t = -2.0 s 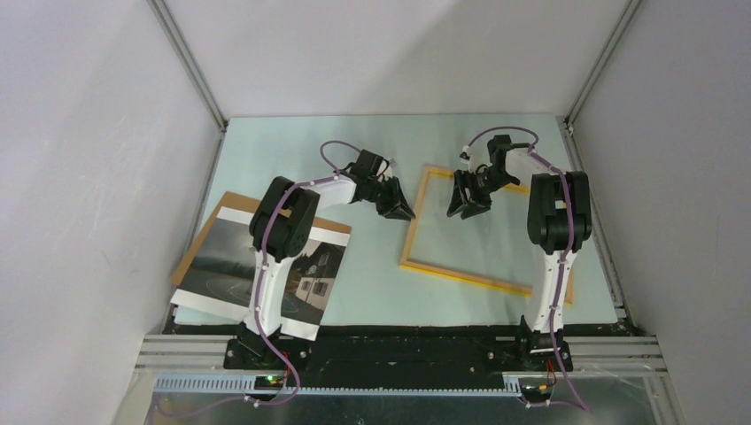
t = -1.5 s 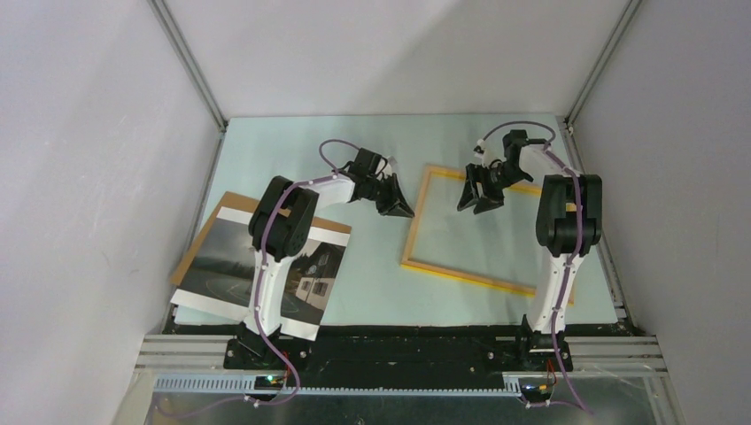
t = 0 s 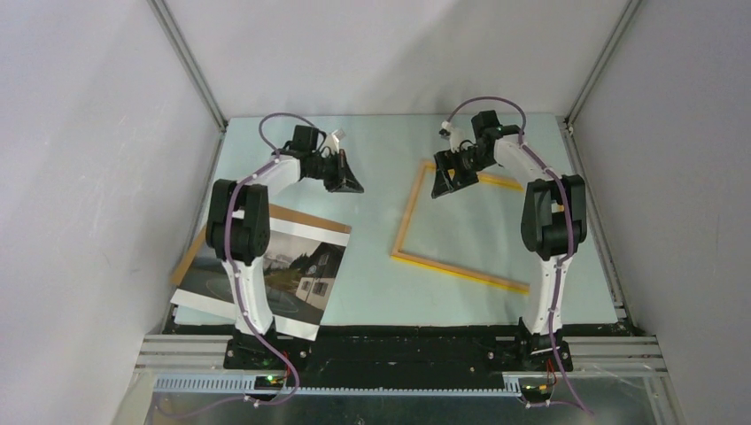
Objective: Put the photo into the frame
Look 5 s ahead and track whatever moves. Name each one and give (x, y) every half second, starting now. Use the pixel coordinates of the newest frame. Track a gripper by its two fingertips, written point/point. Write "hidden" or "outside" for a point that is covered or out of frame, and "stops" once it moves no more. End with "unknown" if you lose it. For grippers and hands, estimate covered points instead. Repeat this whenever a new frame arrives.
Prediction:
yellow wooden picture frame: (482, 225) (482, 225) (482, 225) (482, 225) (482, 225) (482, 225) (482, 225) (482, 225) (482, 225) (479, 223) (467, 215)
clear plastic sheet: (417, 204) (417, 205) (417, 206) (416, 206) (413, 203) (397, 192) (379, 186) (368, 178) (366, 171) (365, 163) (368, 151)
robot's left gripper: (363, 190)/(363, 190) (360, 204)/(369, 200) (364, 201)/(375, 194) (377, 204)/(383, 200) (378, 194)/(378, 194) (362, 188)/(362, 188) (342, 180)/(342, 180) (327, 169)/(327, 169) (325, 165)/(325, 165) (324, 155)/(324, 155) (327, 143)/(327, 143)
robot's right gripper: (433, 196)/(449, 191) (430, 206)/(446, 202) (431, 207)/(446, 203) (431, 207)/(446, 203) (448, 183)/(466, 178) (451, 161)/(471, 147) (487, 149)/(513, 137) (503, 183)/(524, 169) (509, 186)/(526, 170) (512, 189)/(521, 182) (516, 190)/(522, 188)

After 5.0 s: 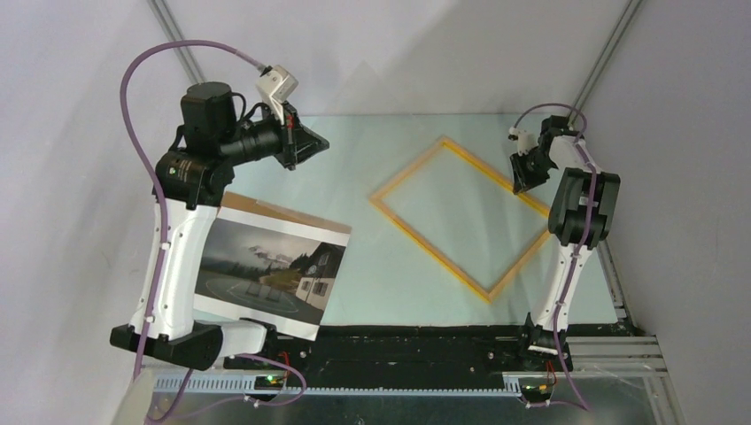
yellow wooden picture frame: (466, 215) (450, 215) (424, 208) (417, 211) (411, 215) stops
clear plastic sheet: (368, 150) (374, 143) (380, 143) (387, 151) (394, 158) (405, 177) (408, 184) (410, 188) (413, 189) (410, 175) (403, 175)
robot's left gripper: (329, 142)/(329, 142) (336, 137)/(336, 137) (341, 136)/(341, 136) (345, 136)/(345, 136) (355, 148)/(355, 148) (367, 173)/(367, 173) (368, 178)/(368, 178) (369, 176)/(369, 176) (351, 129)/(370, 156) (304, 114)/(336, 125) (308, 144)/(338, 151)
robot's right gripper: (516, 193)/(522, 191) (507, 210)/(513, 211) (479, 223)/(484, 224) (460, 228)/(474, 231) (485, 190)/(501, 180) (466, 178)/(477, 150) (449, 202)/(451, 177) (450, 202)/(450, 202) (457, 198)/(457, 198) (457, 175)/(457, 175) (445, 169)/(445, 169)

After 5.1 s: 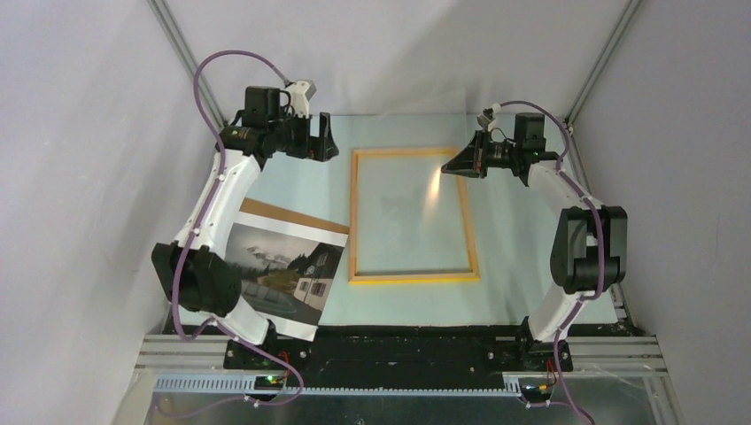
clear plastic sheet: (401, 176) (400, 191) (402, 202) (405, 210) stops
robot's left gripper: (307, 145)/(336, 151) (310, 151)/(338, 154) (318, 166)/(345, 167) (320, 163)/(346, 163) (321, 163)/(347, 162) stops
robot's right gripper: (442, 169)/(442, 169) (435, 179)/(435, 179) (434, 198)/(434, 198) (438, 201)/(438, 201) stops

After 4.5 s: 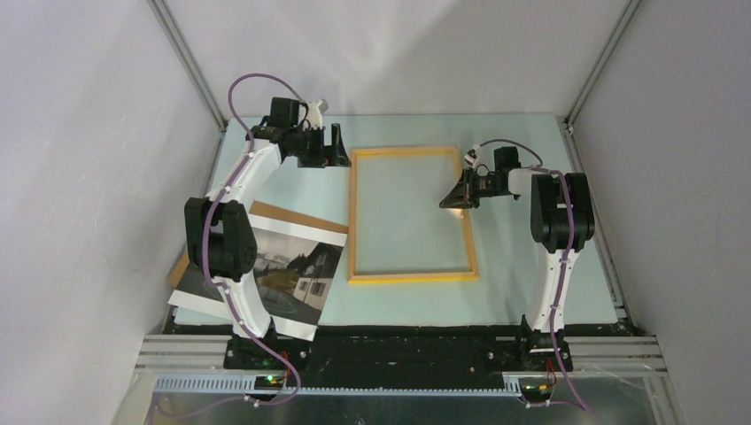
robot's left gripper: (325, 165)/(350, 164) (325, 166)/(350, 165) (326, 167)/(350, 166) (327, 169)/(351, 167) (335, 178)/(359, 177) (336, 180)/(360, 179) (338, 181)/(362, 180) (345, 190)/(370, 189) (354, 192)/(381, 193) (379, 189)/(406, 193) (409, 197)/(435, 202)

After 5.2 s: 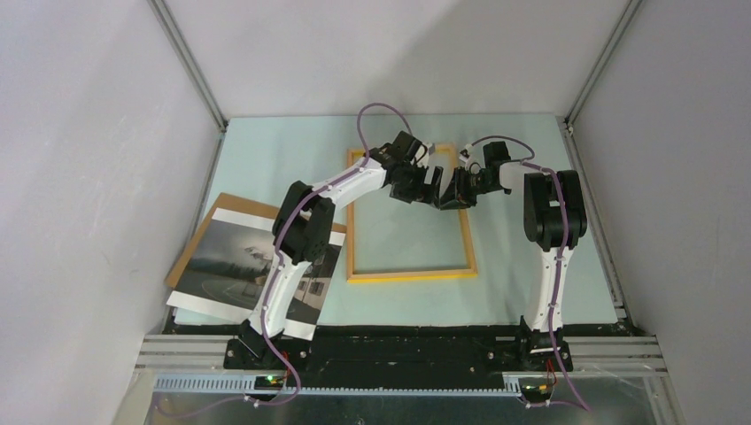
yellow wooden picture frame: (407, 214) (407, 214) (407, 214) (408, 212) (408, 212) (408, 212) (408, 212) (408, 210) (420, 207) (445, 199) (446, 202)
clear plastic sheet: (407, 214) (407, 214) (407, 214) (408, 212) (408, 212) (408, 212) (408, 212) (408, 210) (420, 207) (445, 199) (446, 202)
robot's left gripper: (413, 202)/(439, 207) (415, 204)/(440, 208) (415, 205)/(441, 209) (416, 205)/(441, 209) (416, 205)/(441, 209) (417, 204)/(442, 208) (412, 182)/(438, 186) (360, 186)/(386, 188) (316, 179)/(344, 179) (280, 190)/(311, 192) (271, 193)/(303, 194)
robot's right gripper: (437, 206)/(440, 208) (435, 204)/(440, 208) (437, 203)/(444, 207) (448, 199)/(456, 204) (462, 193)/(471, 197) (464, 199)/(474, 201) (458, 204)/(467, 204) (459, 203)/(466, 204) (473, 201)/(476, 201) (500, 201)/(502, 202) (502, 202)/(504, 202)

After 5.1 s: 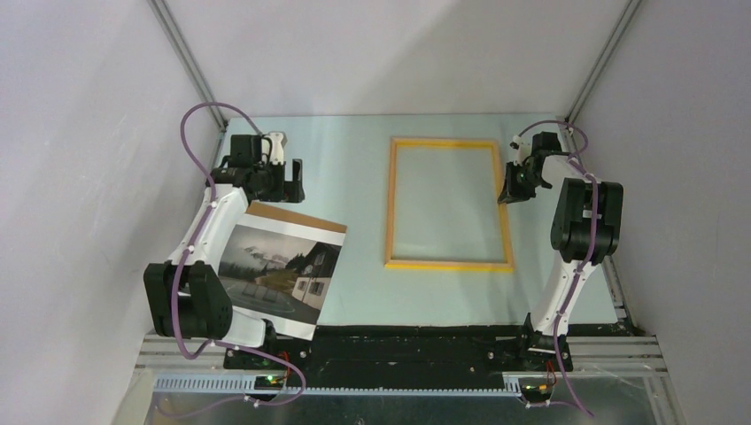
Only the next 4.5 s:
robot's left gripper: (271, 195)/(302, 196) (250, 201)/(283, 202) (214, 245)/(248, 243) (186, 270)/(221, 264) (198, 279)/(230, 272) (208, 265)/(239, 262) (221, 234)/(252, 239) (236, 227)/(264, 234) (245, 234)/(273, 239) (251, 239)/(279, 243)
robot's right gripper: (502, 202)/(505, 202) (480, 199)/(499, 197) (389, 216)/(403, 200) (351, 264)/(358, 244) (355, 271)/(362, 253) (358, 263)/(367, 246) (360, 261)/(370, 245) (349, 252)/(362, 245) (334, 250)/(345, 252) (332, 248)/(342, 253)

